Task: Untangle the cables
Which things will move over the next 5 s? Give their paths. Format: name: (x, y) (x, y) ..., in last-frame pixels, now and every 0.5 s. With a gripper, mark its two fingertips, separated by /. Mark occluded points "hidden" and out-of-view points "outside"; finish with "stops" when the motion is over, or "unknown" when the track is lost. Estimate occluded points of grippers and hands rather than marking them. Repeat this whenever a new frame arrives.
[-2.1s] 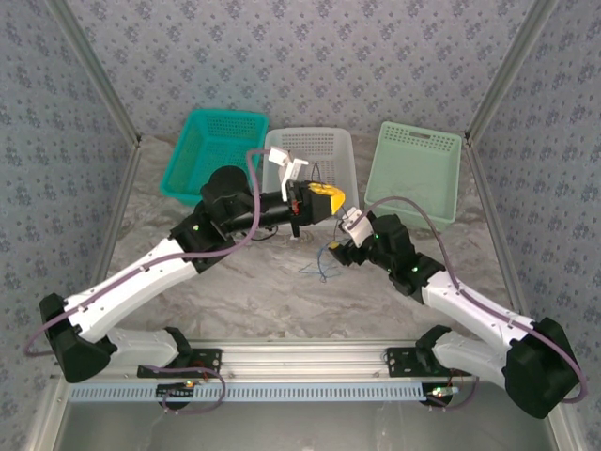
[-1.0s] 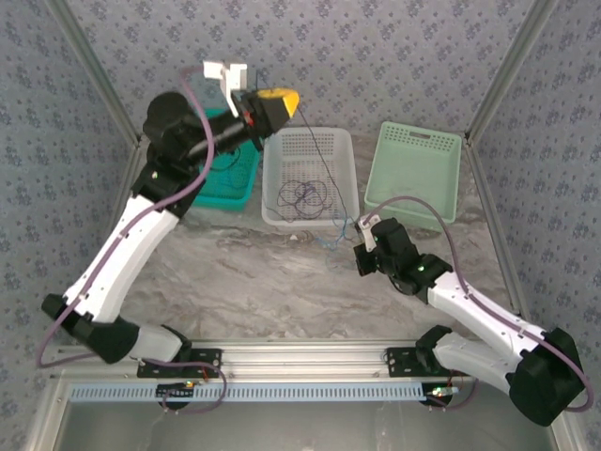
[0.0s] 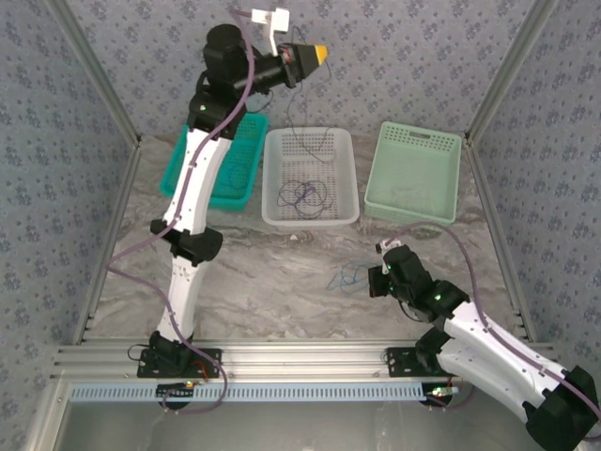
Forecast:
purple cable: (308, 109) (300, 150) (304, 170) (310, 185) (313, 191) stops
blue cable: (351, 277) (354, 271) (353, 264) (351, 257) (349, 254) (346, 254) (343, 254) (340, 255) (335, 256) (327, 257) (319, 259)
robot's left gripper: (323, 50)/(323, 50) (328, 106)/(328, 106) (307, 129)/(335, 129) (345, 173)/(367, 194) (332, 208)/(345, 231) (340, 214)/(348, 229) (334, 219)/(343, 236) (338, 228)/(345, 243) (344, 235)/(344, 235) (335, 234)/(335, 235) (334, 232)/(334, 232)
robot's right gripper: (371, 271)/(372, 271) (372, 260)/(373, 260) (374, 248)/(375, 247) (369, 240)/(370, 240) (356, 233)/(357, 233) (351, 234)/(352, 234) (353, 231)/(354, 231) (350, 232)/(351, 232) (347, 234)/(356, 232) (341, 232)/(355, 229) (347, 231)/(354, 229)

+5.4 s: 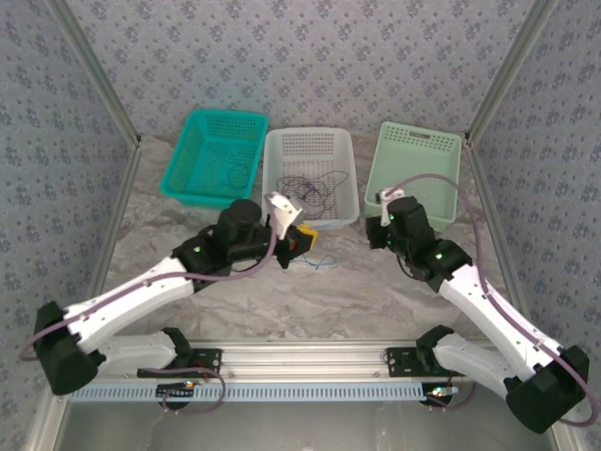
blue cable: (313, 260) (303, 250) (296, 242) (302, 241) (303, 238) (305, 236) (305, 233) (301, 233) (295, 232) (297, 229) (301, 226)
robot's left gripper: (317, 234)/(317, 234) (303, 226)/(303, 227) (298, 217)/(298, 217) (301, 216)/(301, 216) (302, 215)/(303, 215) (304, 216)/(304, 216) (302, 209)/(302, 209) (292, 202)/(292, 202) stops
robot's right gripper: (368, 221)/(374, 220) (369, 232)/(385, 229) (330, 254)/(352, 243) (303, 255)/(324, 238) (290, 248)/(311, 232) (289, 240)/(309, 226) (299, 233)/(311, 226) (322, 251)/(333, 246) (326, 260)/(345, 252) (314, 258)/(337, 244) (306, 245)/(329, 230)

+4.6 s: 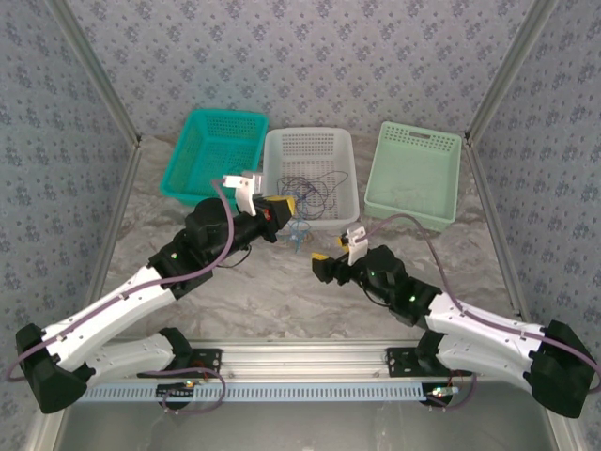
blue cable: (298, 228) (302, 225) (300, 223) (285, 212) (269, 213) (270, 216) (273, 213) (276, 211) (281, 213) (288, 218) (289, 226)
robot's left gripper: (292, 200)/(292, 200) (296, 198)/(296, 198) (299, 197)/(299, 197) (270, 186)/(270, 186) (259, 183)/(259, 183) (263, 189)/(263, 189) (267, 189)/(268, 189) (266, 189)/(266, 189) (229, 181)/(229, 181) (224, 187)/(224, 187) (213, 194)/(213, 194)
robot's right gripper: (313, 254)/(337, 241) (306, 242)/(328, 228) (302, 221)/(320, 211) (314, 227)/(319, 225) (315, 243)/(337, 233) (285, 258)/(304, 241) (265, 246)/(287, 230) (276, 227)/(278, 226) (324, 233)/(324, 232) (352, 246)/(352, 246) (360, 243)/(360, 243)

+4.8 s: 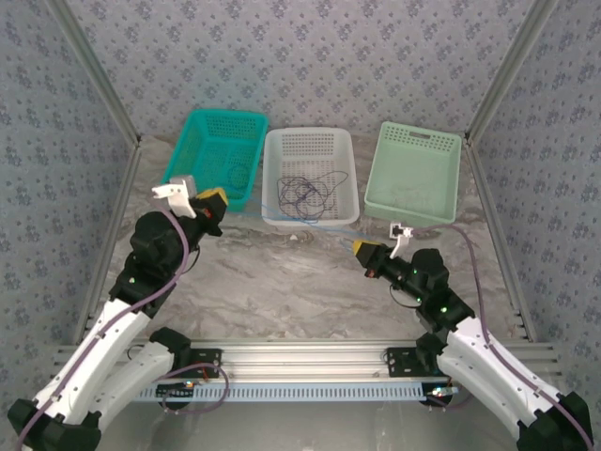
blue cable: (291, 222) (286, 232) (325, 247) (364, 261) (358, 254) (352, 246) (357, 230) (363, 209) (340, 200) (284, 194) (237, 179)
robot's left gripper: (221, 190)/(221, 190) (208, 205)/(211, 205) (180, 223)/(211, 211) (186, 233)/(212, 224) (297, 253)/(315, 274) (341, 241)/(357, 263) (359, 246)/(362, 251) (341, 248)/(343, 250) (301, 251)/(302, 252) (225, 197)/(228, 198) (198, 172)/(199, 172)
robot's right gripper: (355, 242)/(355, 242) (359, 249)/(359, 249) (362, 249)/(363, 249) (374, 241)/(374, 241) (364, 230)/(365, 230) (356, 229)/(357, 229) (356, 213)/(356, 213) (390, 172)/(390, 171) (390, 160)/(391, 160) (308, 163)/(309, 163) (263, 141)/(263, 141)

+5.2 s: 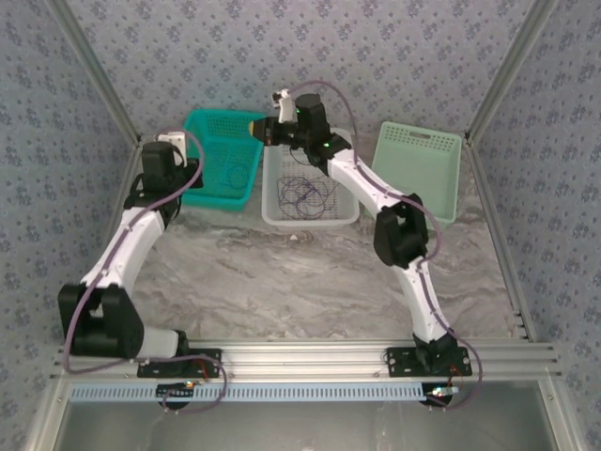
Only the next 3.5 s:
robot's left gripper: (192, 163)/(192, 163) (201, 167)/(203, 166) (189, 172)/(217, 160) (177, 180)/(208, 169) (161, 235)/(195, 228) (165, 227)/(198, 223) (170, 223)/(202, 219) (169, 216)/(201, 213)
robot's right gripper: (250, 127)/(252, 127) (241, 135)/(257, 141) (239, 121)/(255, 129) (249, 137)/(273, 134) (387, 221)/(422, 217) (401, 224)/(434, 225) (401, 214)/(433, 215) (400, 214)/(432, 215)

